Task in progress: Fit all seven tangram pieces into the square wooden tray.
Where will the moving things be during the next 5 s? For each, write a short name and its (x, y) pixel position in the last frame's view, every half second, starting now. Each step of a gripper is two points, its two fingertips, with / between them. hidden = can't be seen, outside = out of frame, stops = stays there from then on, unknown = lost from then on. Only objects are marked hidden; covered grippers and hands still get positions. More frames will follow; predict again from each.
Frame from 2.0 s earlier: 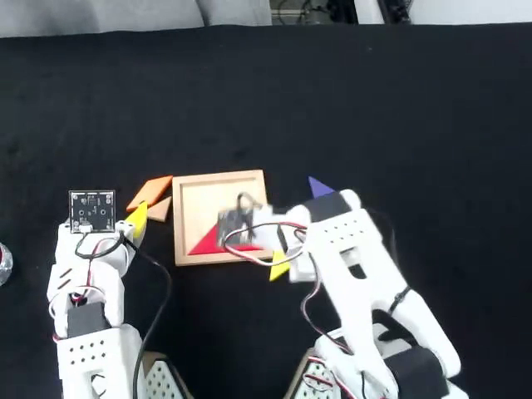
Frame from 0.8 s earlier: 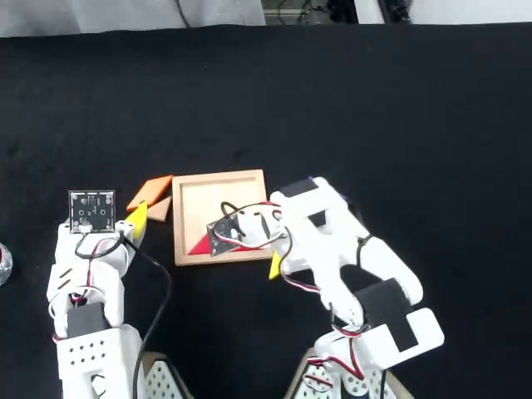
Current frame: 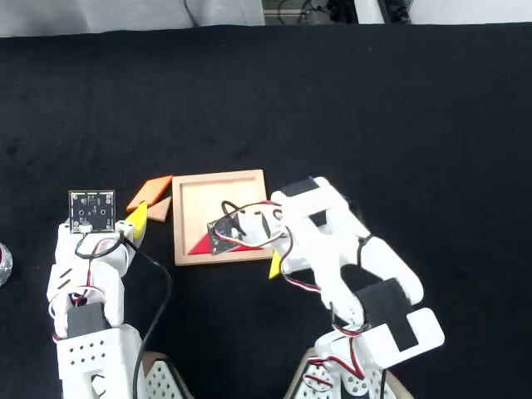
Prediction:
large yellow triangle: (287, 244) (285, 237) (285, 227) (229, 242) (182, 255) (174, 262) (167, 270) stops
left gripper: (106, 211)/(146, 202) (106, 211)/(146, 202) (106, 211)/(146, 202) (105, 211)/(145, 202) (105, 212)/(145, 205) (111, 215)/(153, 225) (117, 219)/(161, 245) (126, 227)/(169, 267) (132, 238)/(174, 284) (136, 248)/(178, 290) (141, 255)/(183, 295)
right gripper: (311, 249)/(276, 241) (309, 244)/(275, 235) (308, 239)/(276, 227) (278, 224)/(246, 219) (258, 213)/(227, 214) (274, 216)/(247, 220) (290, 219)/(267, 225) (297, 220)/(276, 228) stops

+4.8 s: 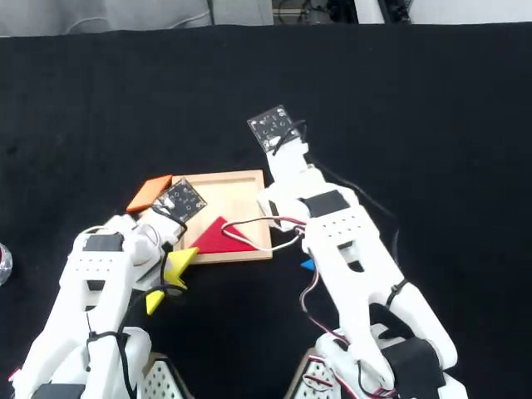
left gripper: (141, 253)/(184, 292) (142, 258)/(183, 300) (145, 261)/(185, 301) (147, 264)/(187, 302) (149, 267)/(188, 302) (147, 265)/(187, 296) (145, 264)/(185, 291) (138, 266)/(175, 288) (136, 270)/(191, 286) (135, 269)/(193, 282) (134, 269)/(187, 278)

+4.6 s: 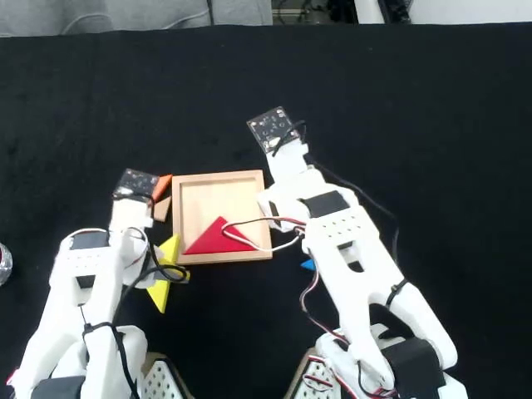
large yellow triangle: (158, 269) (159, 270) (160, 272) (160, 272) (154, 265) (154, 247) (188, 231) (201, 234) (203, 236) (205, 241) (205, 241)
left gripper: (132, 269)/(190, 278) (134, 269)/(186, 279) (137, 269)/(183, 279) (138, 268)/(180, 279) (133, 260)/(173, 270) (142, 235)/(167, 266) (185, 212)/(186, 249) (196, 213)/(194, 252) (198, 212)/(197, 255) (189, 218)/(193, 260) (150, 236)/(166, 251)
right gripper: (296, 220)/(275, 228) (296, 221)/(275, 228) (296, 221)/(275, 229) (296, 222)/(275, 229) (296, 222)/(275, 229) (297, 223)/(276, 230) (345, 214)/(325, 216) (347, 214)/(326, 217) (346, 216)/(325, 219) stops

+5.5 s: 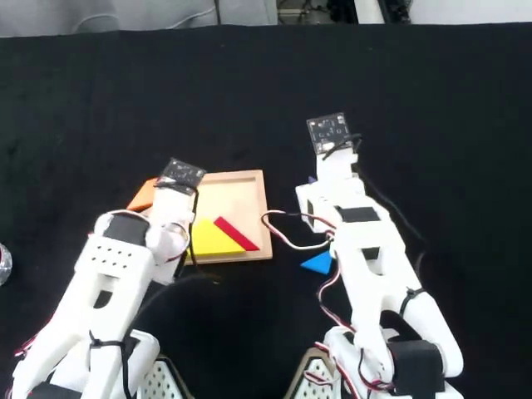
large yellow triangle: (205, 241) (205, 241) (205, 241) (205, 240) (205, 238) (205, 231) (205, 222) (205, 213) (205, 210) (204, 208) (202, 205)
left gripper: (162, 270)/(178, 274) (166, 275)/(181, 278) (169, 280)/(183, 283) (169, 276)/(183, 279) (168, 269)/(182, 273) (170, 262)/(185, 265) (171, 255)/(186, 258) (170, 251)/(185, 254) (169, 250)/(183, 254) (164, 248)/(178, 252) (161, 246)/(175, 249)
right gripper: (332, 226)/(313, 230) (332, 226)/(313, 230) (332, 226)/(313, 230) (332, 226)/(313, 230) (332, 226)/(313, 230) (330, 227)/(310, 231) (328, 227)/(308, 232) (312, 229)/(293, 235) (282, 228)/(265, 237) (270, 219)/(254, 227) (256, 218)/(240, 227)

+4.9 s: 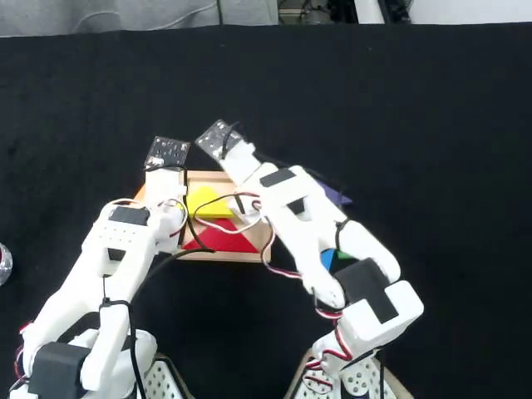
large yellow triangle: (203, 206) (197, 201) (198, 199) (200, 199) (202, 199) (207, 200) (216, 201) hidden hidden (193, 214) (193, 214)
left gripper: (161, 247)/(175, 250) (161, 241)/(175, 244) (150, 241)/(165, 241) (154, 231)/(169, 230) (168, 215)/(183, 214) (184, 209)/(198, 208) (204, 224)/(219, 225) (233, 227)/(248, 229) (232, 228)/(246, 230) (212, 228)/(226, 230) (201, 214)/(215, 216)
right gripper: (258, 214)/(243, 223) (244, 234)/(229, 242) (270, 221)/(254, 229) (284, 216)/(266, 224) (289, 217)/(271, 224) (299, 215)/(280, 222) (330, 206)/(310, 210) (338, 205)/(318, 208) stops

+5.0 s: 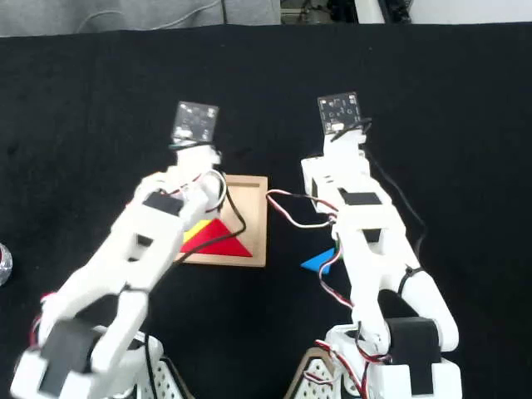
large yellow triangle: (193, 214) (193, 216) (189, 222) (186, 227) stops
left gripper: (201, 214)/(215, 216) (208, 219)/(222, 223) (205, 214)/(219, 217) (186, 220)/(200, 222) (147, 203)/(164, 201) (138, 198)/(161, 192) (130, 193)/(158, 184) (132, 195)/(161, 190) (127, 195)/(155, 190) (126, 194)/(155, 188) (125, 192)/(157, 185)

